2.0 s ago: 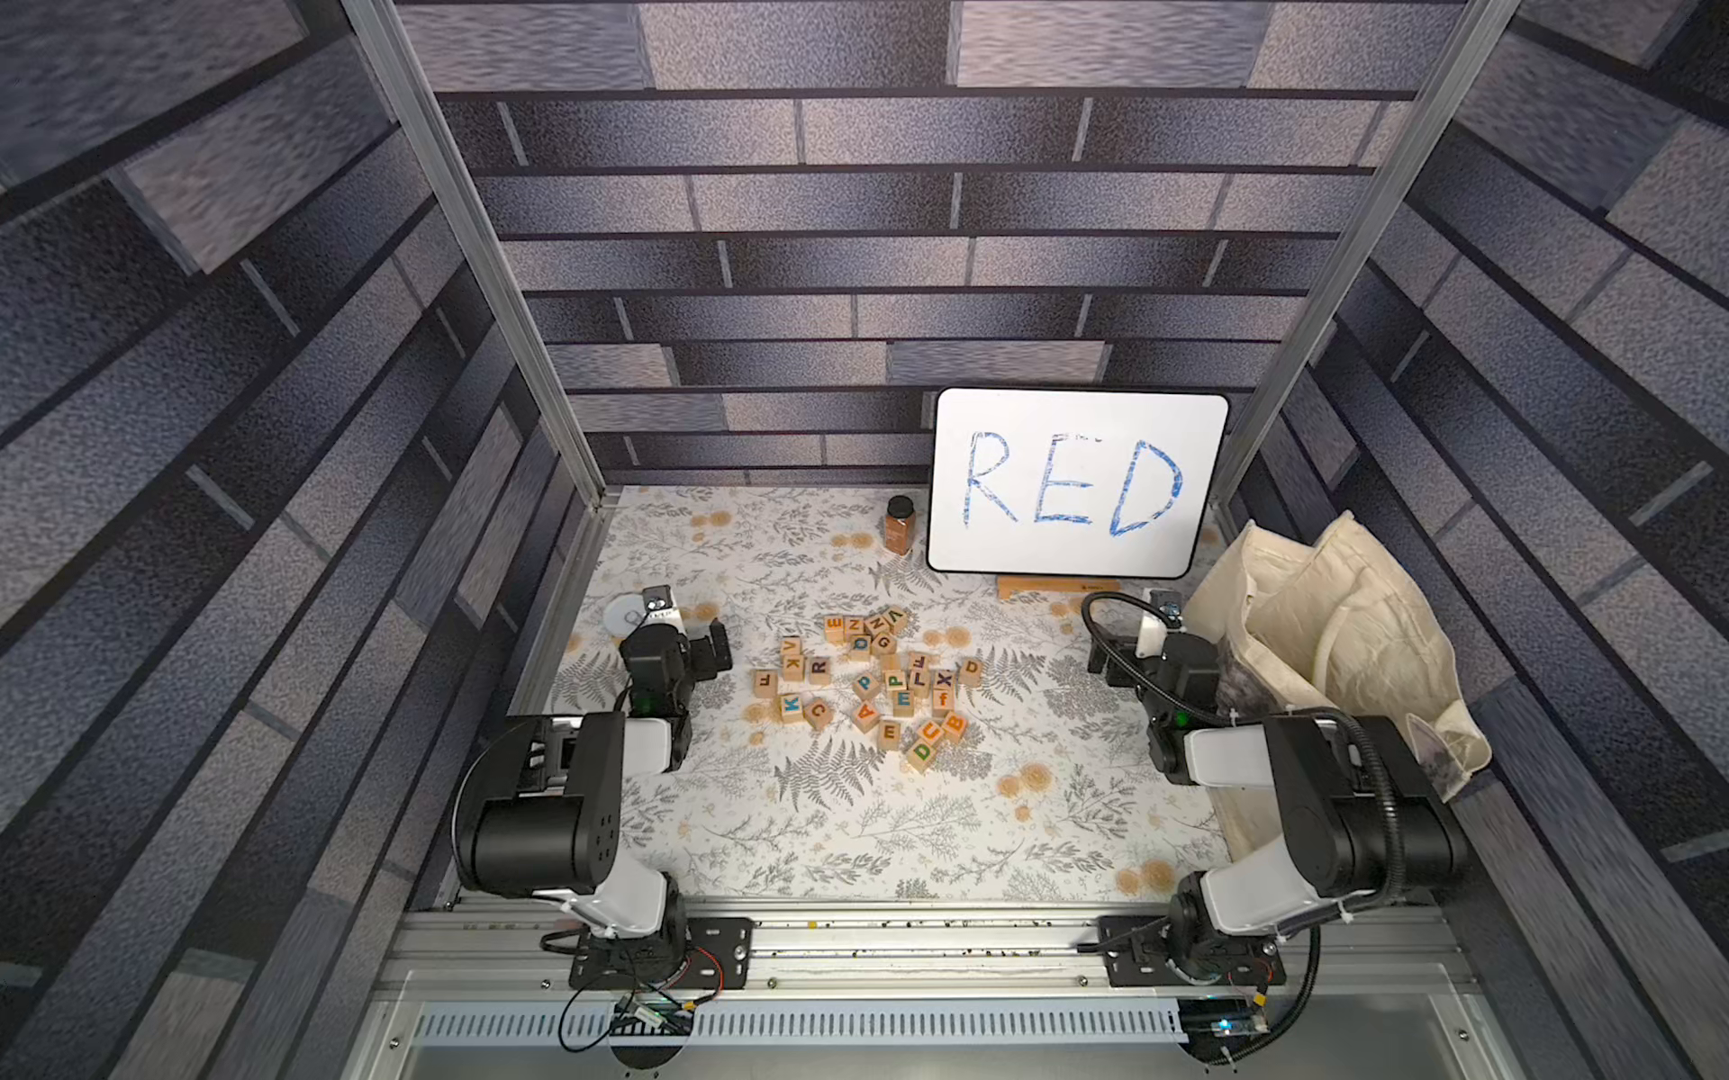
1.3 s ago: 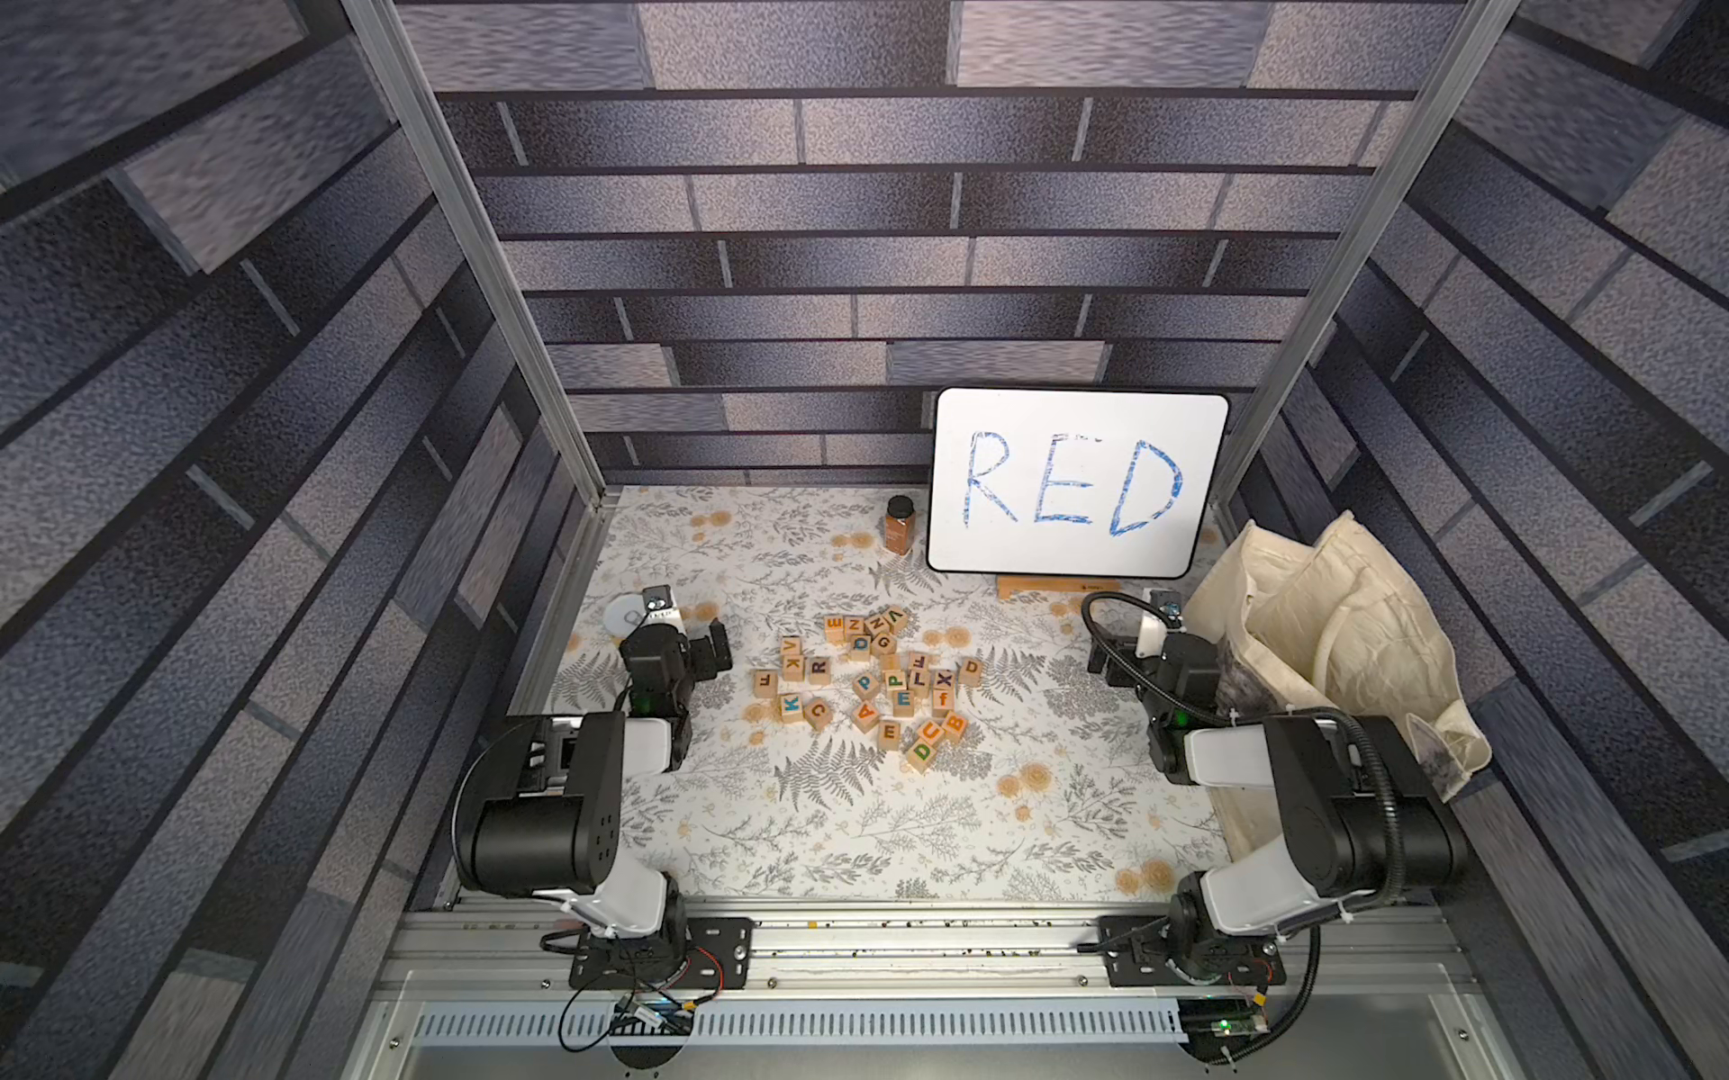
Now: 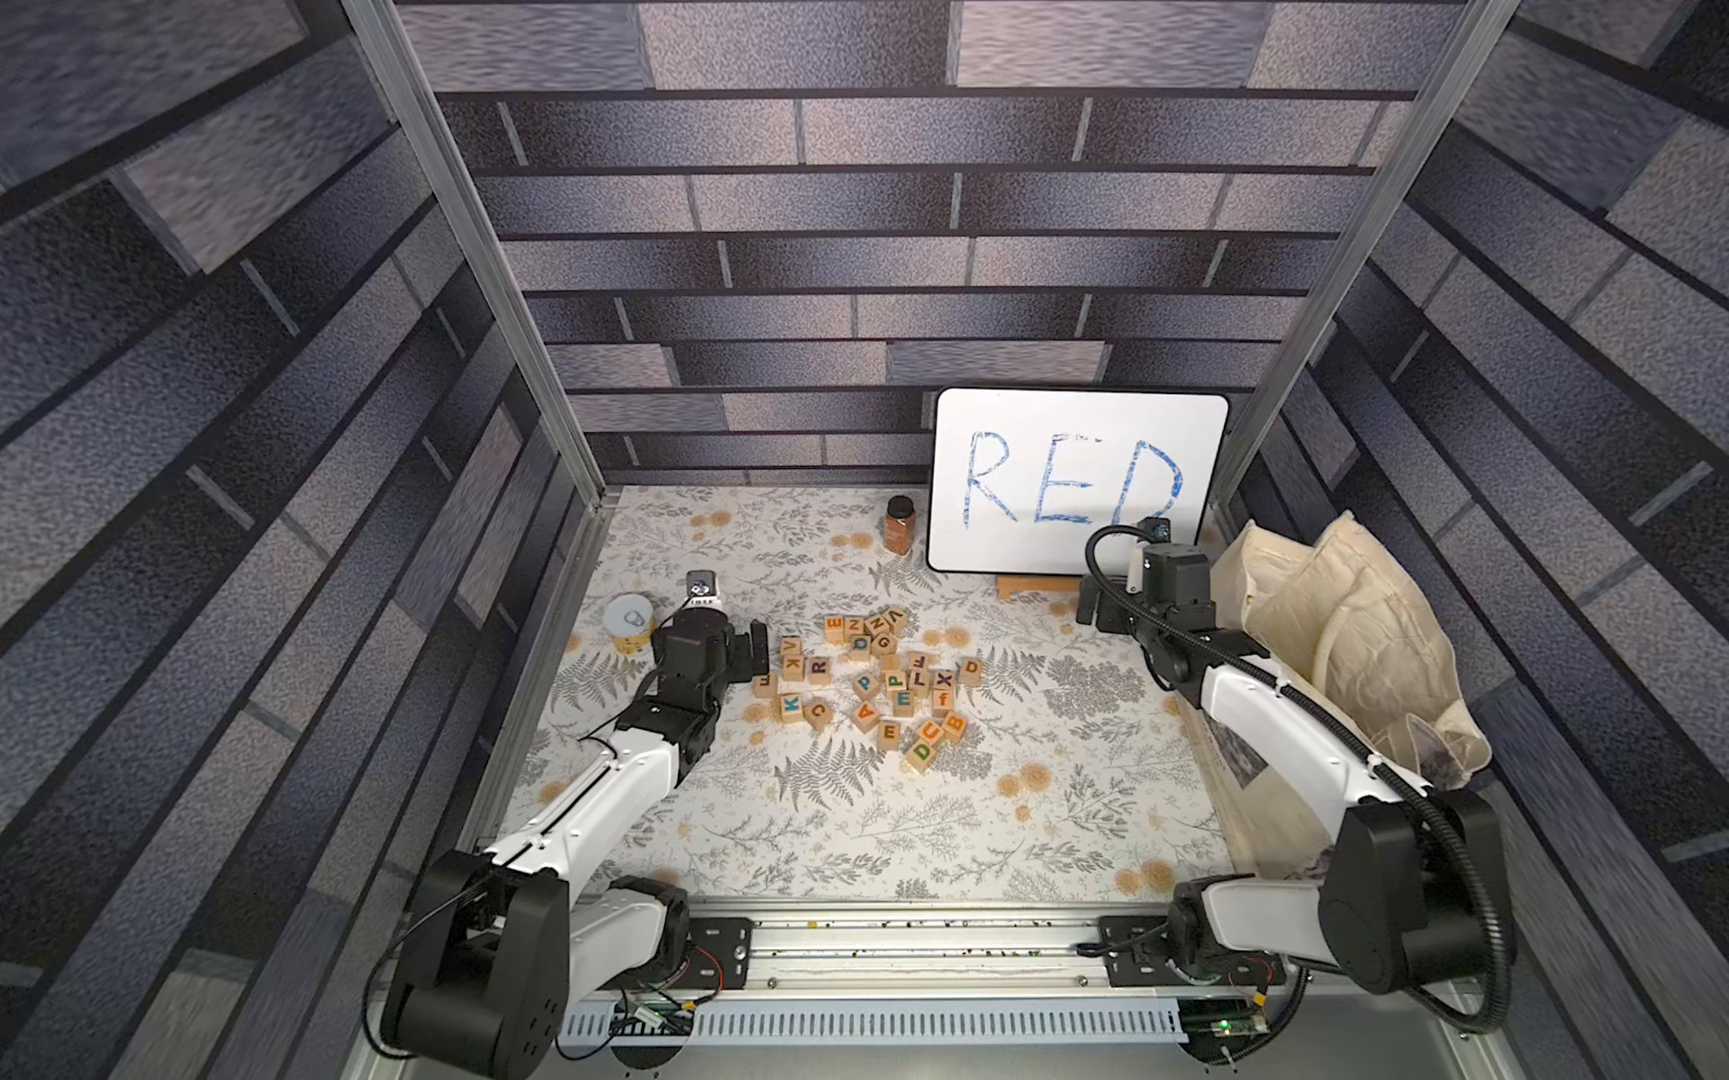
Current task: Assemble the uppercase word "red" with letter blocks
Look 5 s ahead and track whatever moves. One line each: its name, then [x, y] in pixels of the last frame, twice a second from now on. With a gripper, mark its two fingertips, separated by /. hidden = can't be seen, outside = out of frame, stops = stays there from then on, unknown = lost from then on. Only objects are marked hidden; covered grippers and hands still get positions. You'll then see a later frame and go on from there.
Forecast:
robot's left gripper: [683, 628]/[752, 624] [720, 641]/[792, 636] [715, 702]/[781, 666] [748, 757]/[790, 696] [795, 732]/[813, 672] [808, 684]/[815, 650] [815, 678]/[822, 643] [818, 686]/[826, 652] [822, 683]/[828, 657] stops
robot's right gripper: [1085, 584]/[1152, 591] [1047, 574]/[1111, 580] [993, 598]/[1054, 590] [962, 622]/[1018, 605] [954, 637]/[1007, 615] [952, 644]/[1005, 623] stops

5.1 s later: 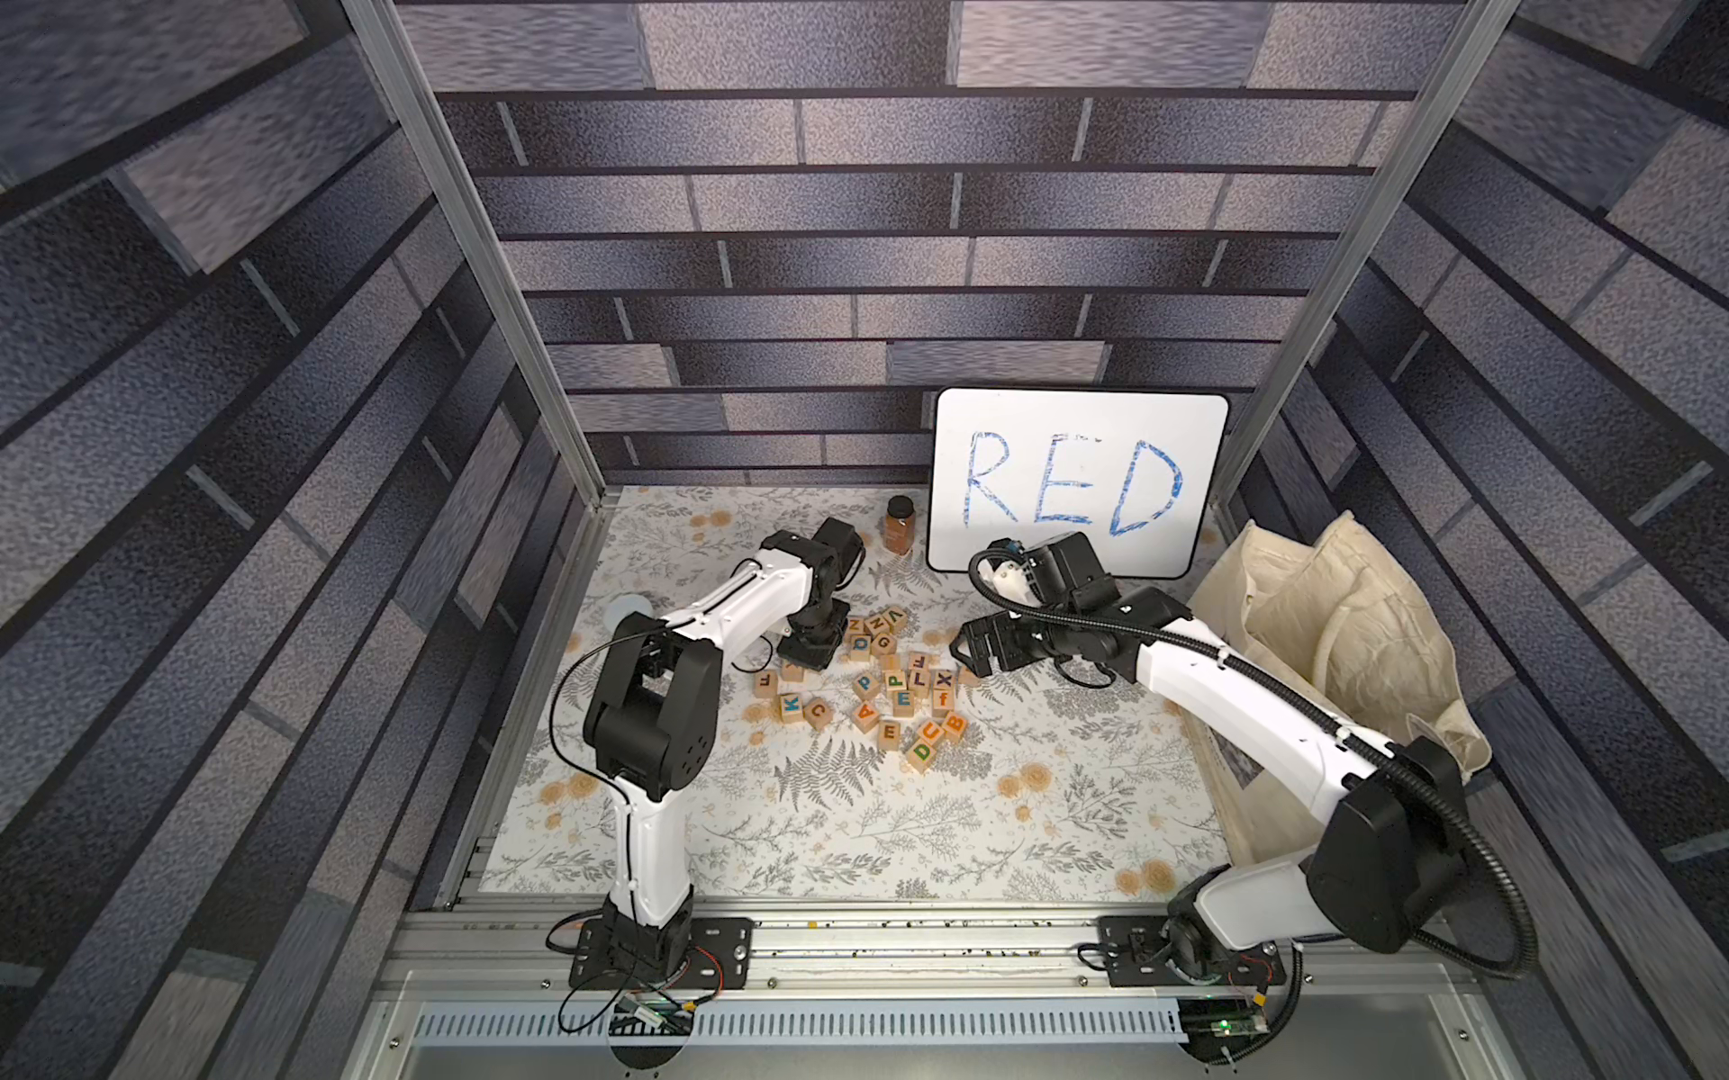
robot's left gripper: [817, 668]/[825, 651] [806, 658]/[822, 646] [821, 645]/[841, 643] [823, 651]/[843, 652] [833, 687]/[854, 690] [825, 727]/[847, 729] [814, 760]/[836, 762] [806, 791]/[828, 792] [805, 793]/[833, 794] [791, 792]/[845, 792] [800, 787]/[831, 787]
robot's right gripper: [951, 651]/[1005, 632] [947, 656]/[999, 639] [942, 664]/[994, 651] [944, 683]/[997, 670] [939, 706]/[994, 688] [932, 741]/[988, 717] [917, 774]/[974, 743] [909, 788]/[967, 756] stops

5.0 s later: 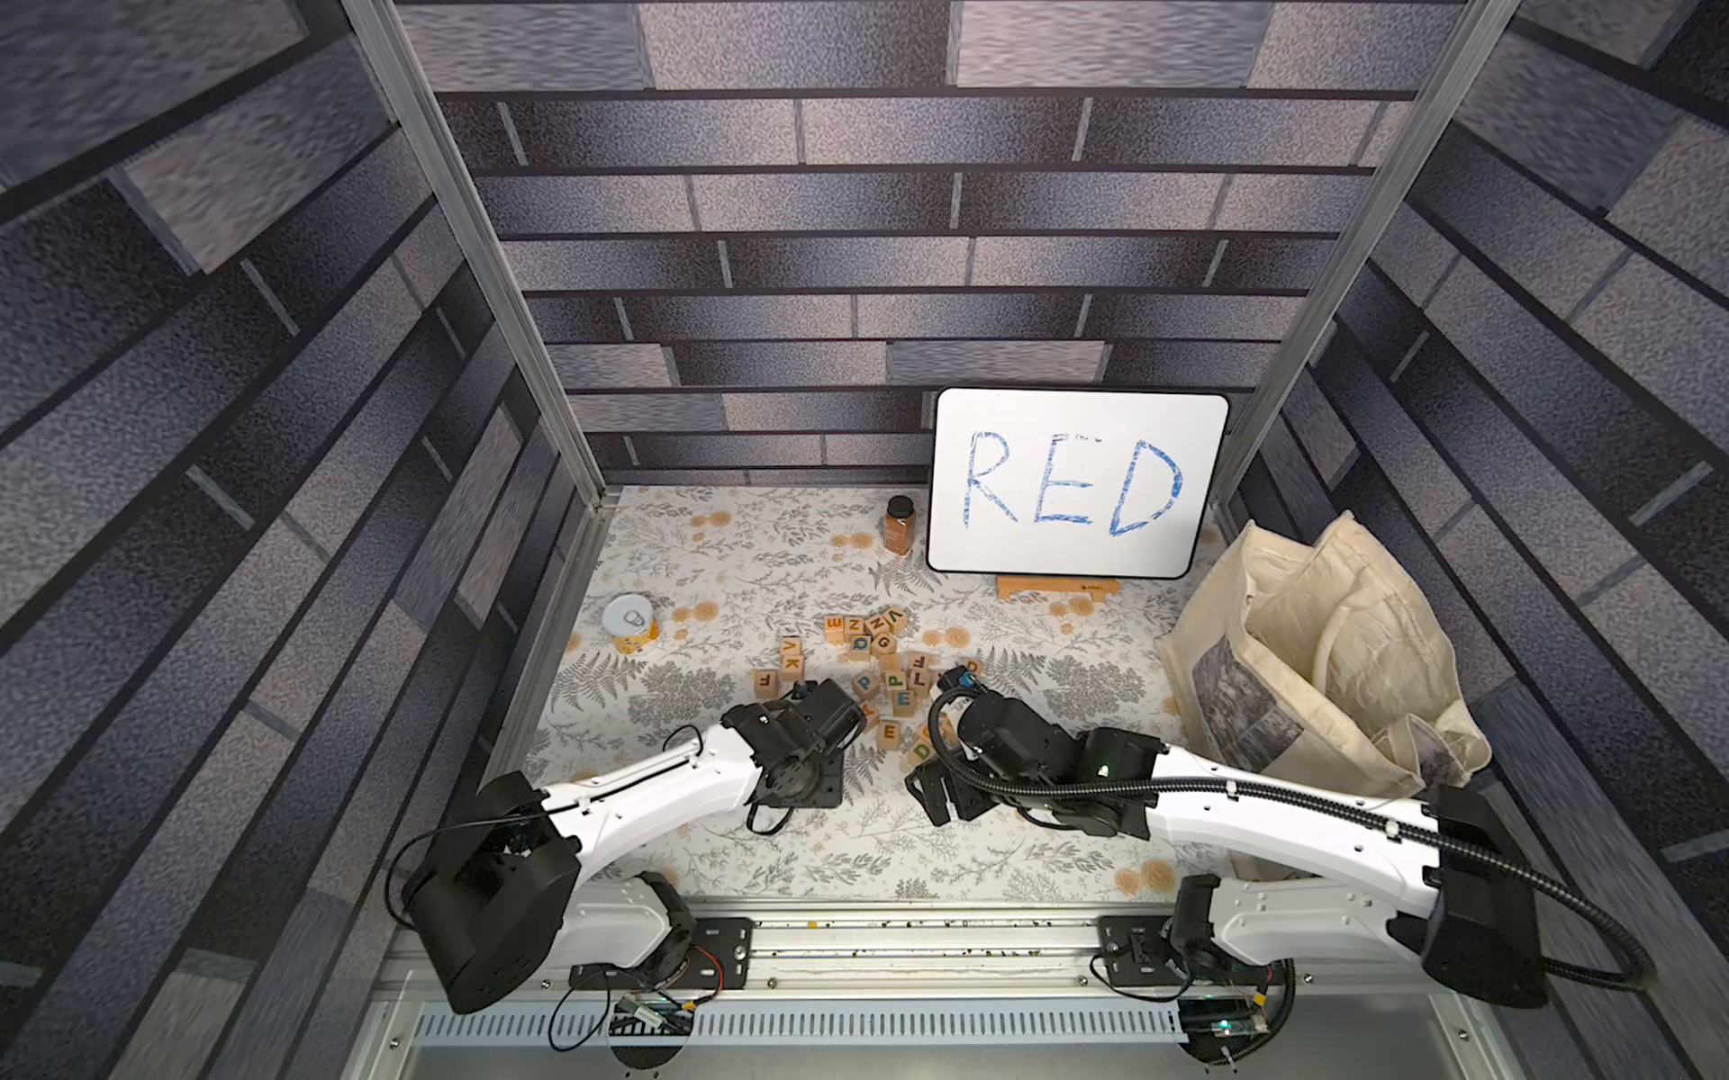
robot's left gripper: [800, 787]/[831, 787] [808, 781]/[830, 784] [815, 779]/[836, 780] [802, 784]/[848, 784] [783, 763]/[854, 759] [766, 756]/[837, 753] [769, 743]/[839, 749] [792, 733]/[856, 748] [790, 724]/[853, 742] stops
robot's right gripper: [907, 786]/[967, 754] [903, 784]/[963, 753] [903, 784]/[963, 752] [904, 784]/[963, 752] [883, 769]/[946, 740] [869, 752]/[936, 731] [878, 726]/[944, 717] [892, 713]/[936, 710] [897, 704]/[928, 703] stops

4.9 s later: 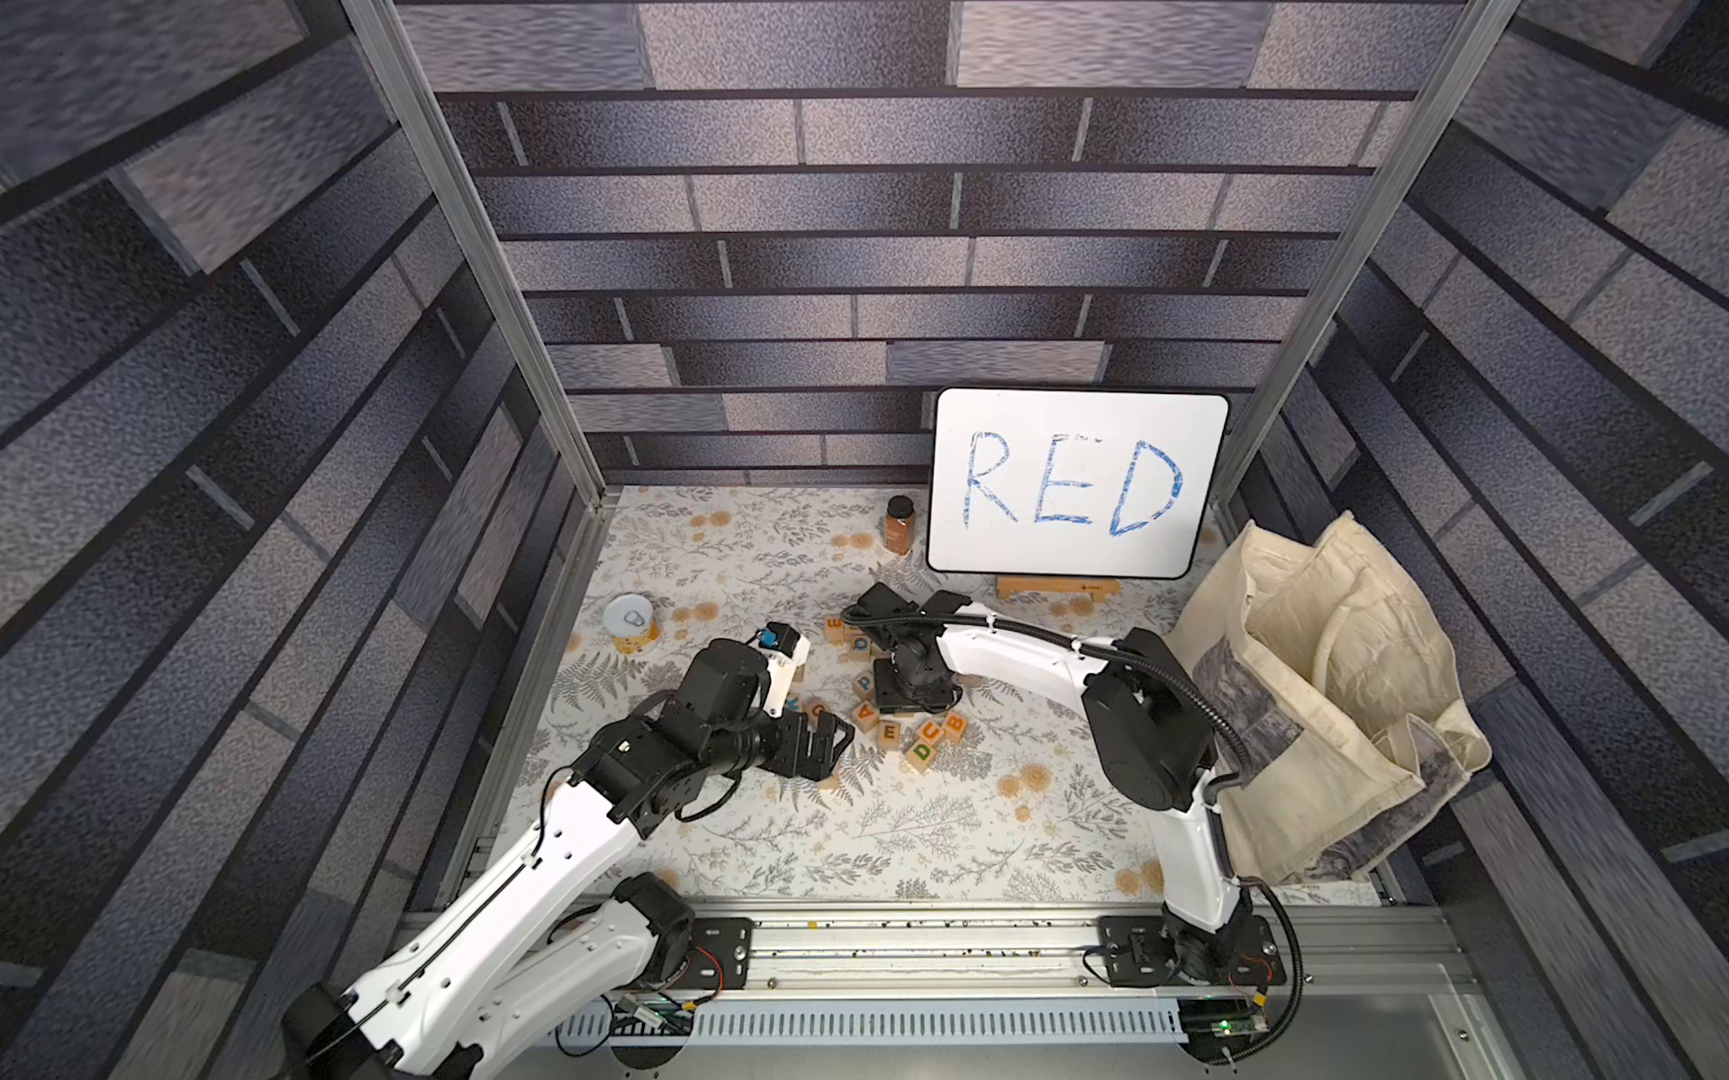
robot's left gripper: [788, 717]/[852, 734] [788, 710]/[852, 726] [787, 709]/[851, 725] [786, 711]/[849, 726] [788, 726]/[851, 739] [793, 745]/[857, 759] [786, 764]/[850, 775] [783, 775]/[848, 785] [775, 794]/[839, 803] [766, 804]/[831, 811] [765, 807]/[830, 812]
robot's right gripper: [891, 704]/[919, 704] [896, 702]/[919, 701] [902, 704]/[922, 703] [907, 687]/[928, 687] [918, 695]/[939, 696] [913, 709]/[935, 710] [908, 728]/[930, 729] [897, 752]/[919, 753] [882, 763]/[904, 763] [873, 774]/[895, 774] [859, 774]/[880, 774]

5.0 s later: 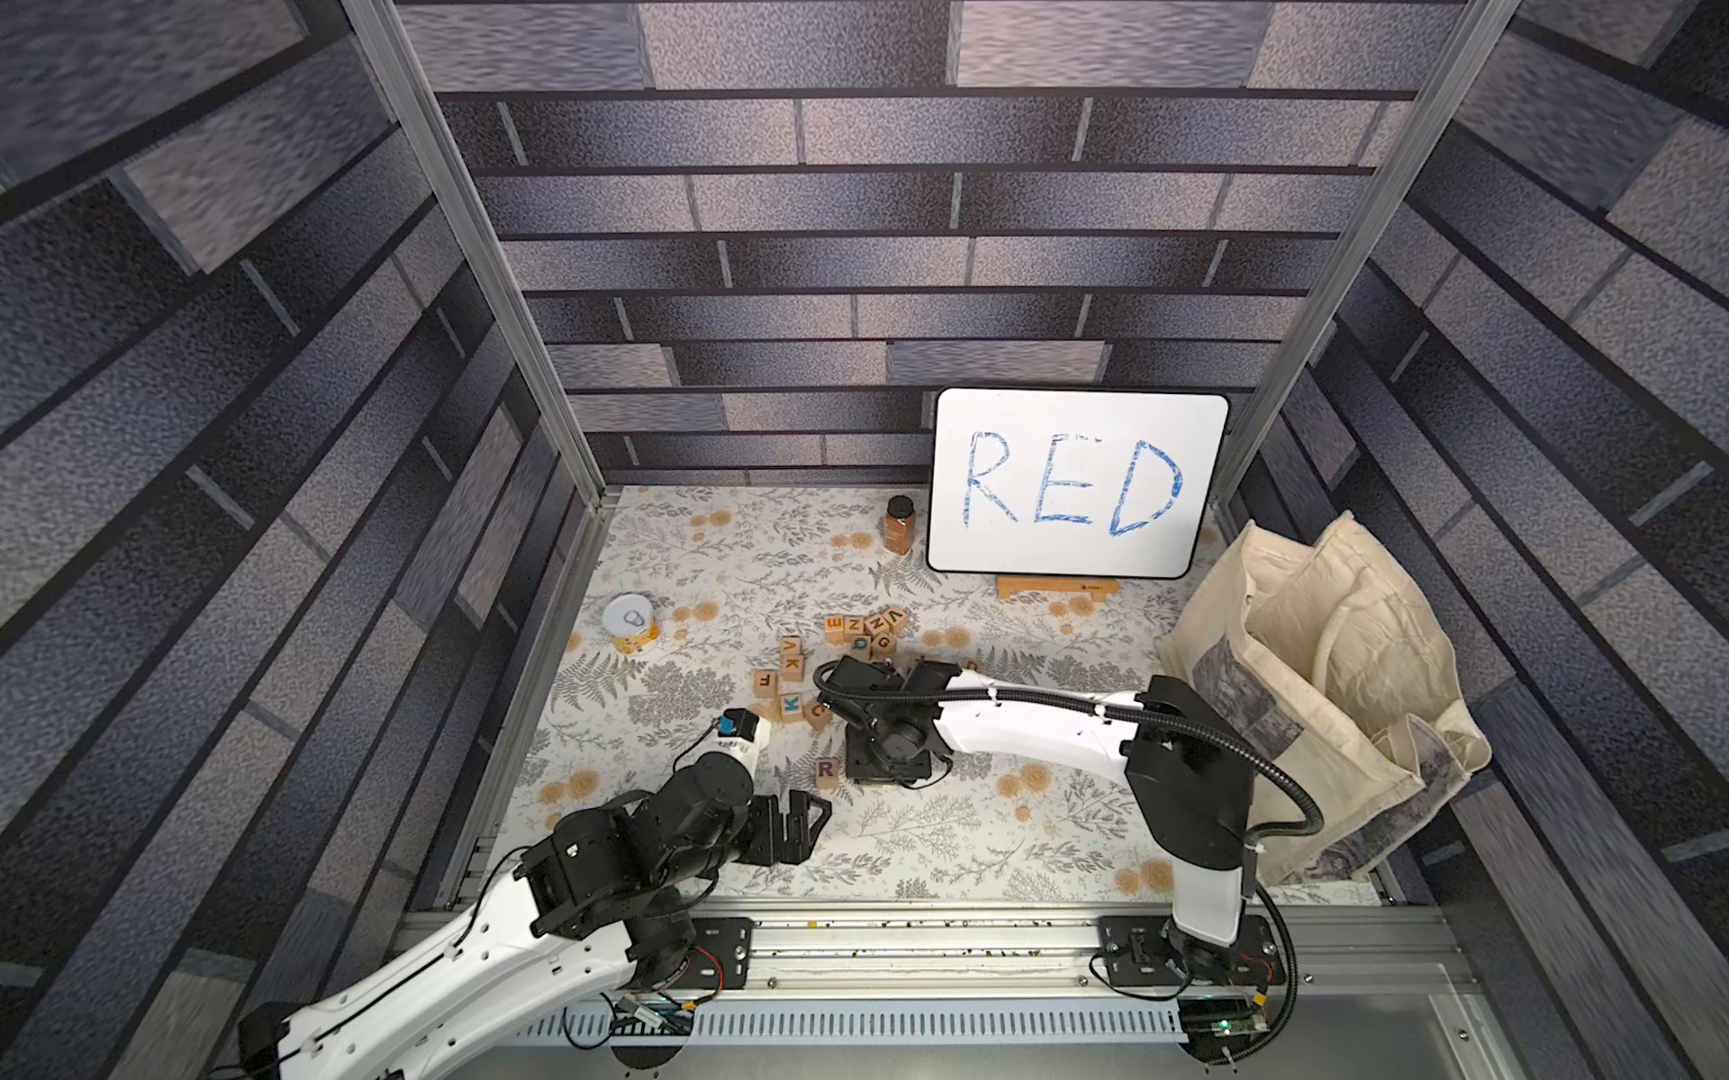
robot's left gripper: [765, 807]/[830, 812] [764, 807]/[829, 812] [763, 806]/[828, 811] [763, 806]/[828, 811] [763, 807]/[828, 811] [763, 808]/[828, 813] [764, 804]/[829, 810] [784, 781]/[851, 789] [806, 769]/[871, 777] [818, 759]/[881, 770] [816, 742]/[877, 752]
robot's right gripper: [860, 774]/[881, 774] [847, 773]/[868, 772] [841, 773]/[862, 772] [840, 773]/[865, 772] [842, 775]/[868, 773] [836, 772]/[859, 774] [848, 761]/[874, 762] [863, 744]/[913, 747] [873, 748]/[942, 743] [883, 765]/[943, 739] [912, 791]/[956, 756]

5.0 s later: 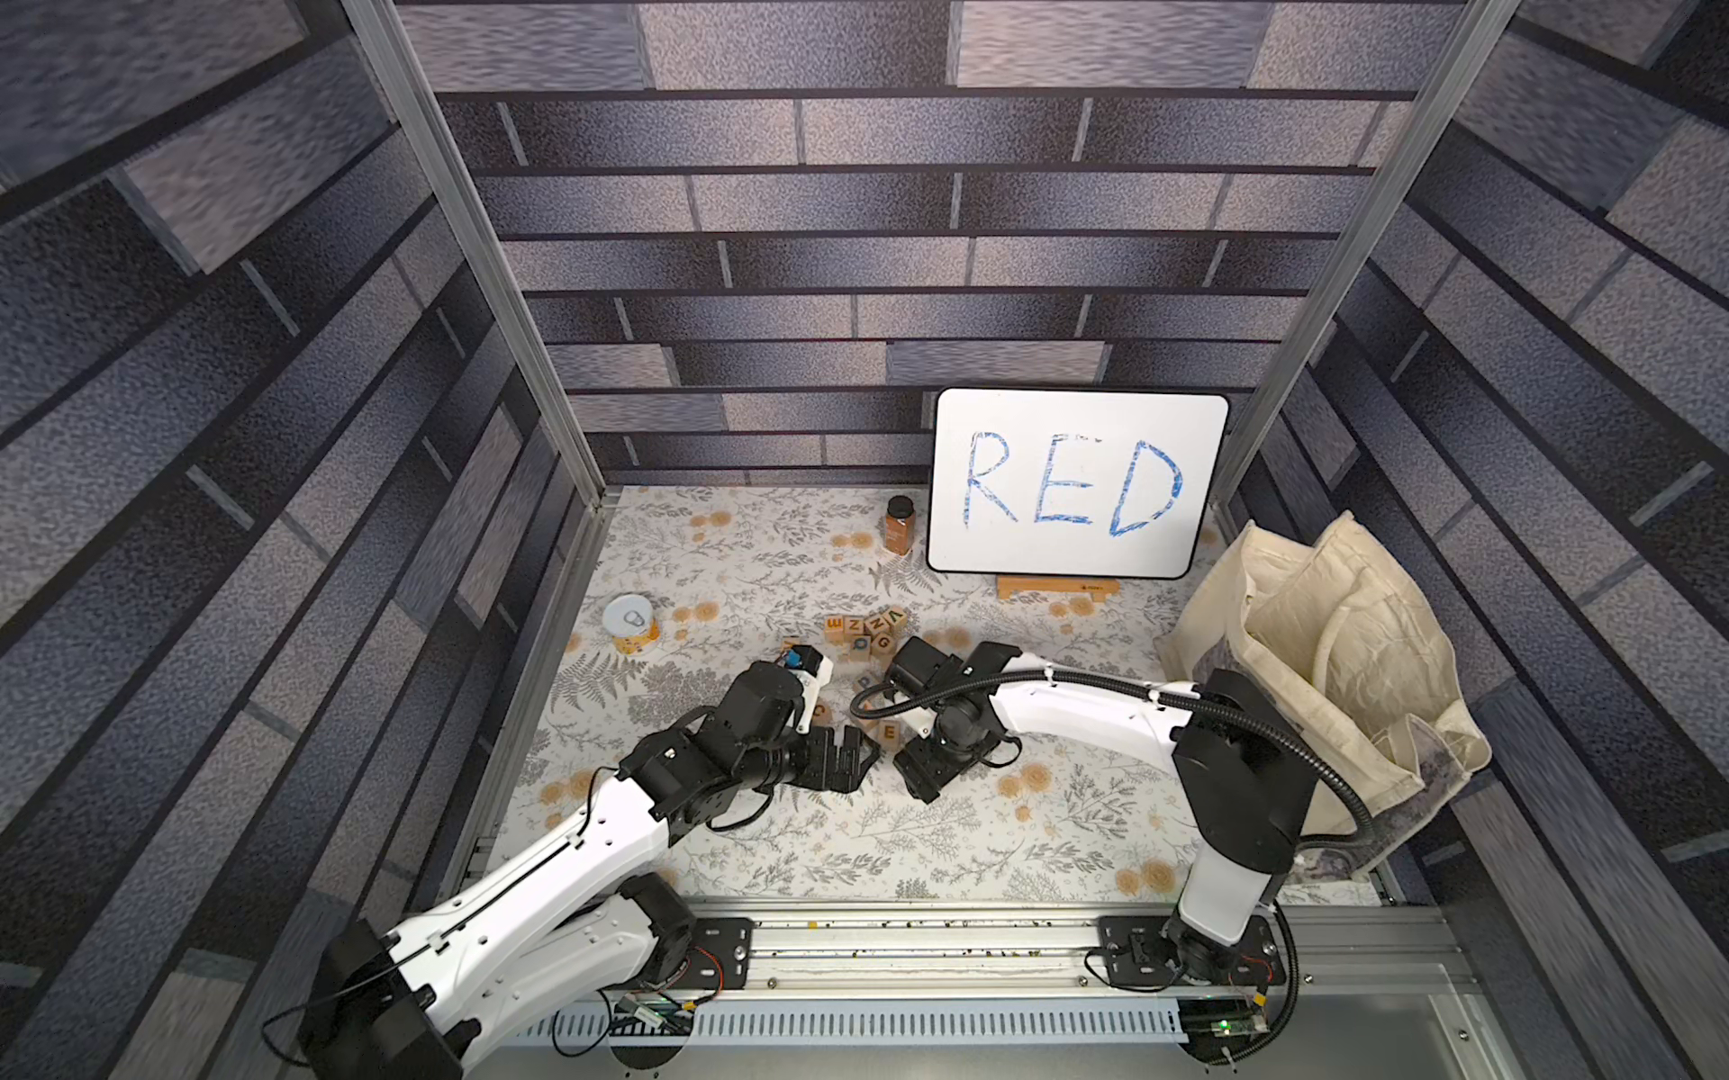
robot's left gripper: [816, 741]/[878, 751] [818, 743]/[878, 754] [817, 744]/[877, 754] [814, 744]/[874, 754] [811, 747]/[871, 757] [807, 751]/[867, 760] [803, 760]/[863, 765] [802, 772]/[863, 778] [780, 783]/[842, 783] [759, 796]/[823, 791] [755, 801]/[819, 794]
robot's right gripper: [914, 791]/[957, 756] [920, 784]/[950, 758] [909, 763]/[935, 741] [912, 754]/[927, 743] [903, 752]/[921, 746] [905, 746]/[924, 745] [916, 743]/[937, 746] [915, 754]/[936, 757] [907, 765]/[928, 768] [892, 765]/[913, 767] [878, 764]/[899, 765]

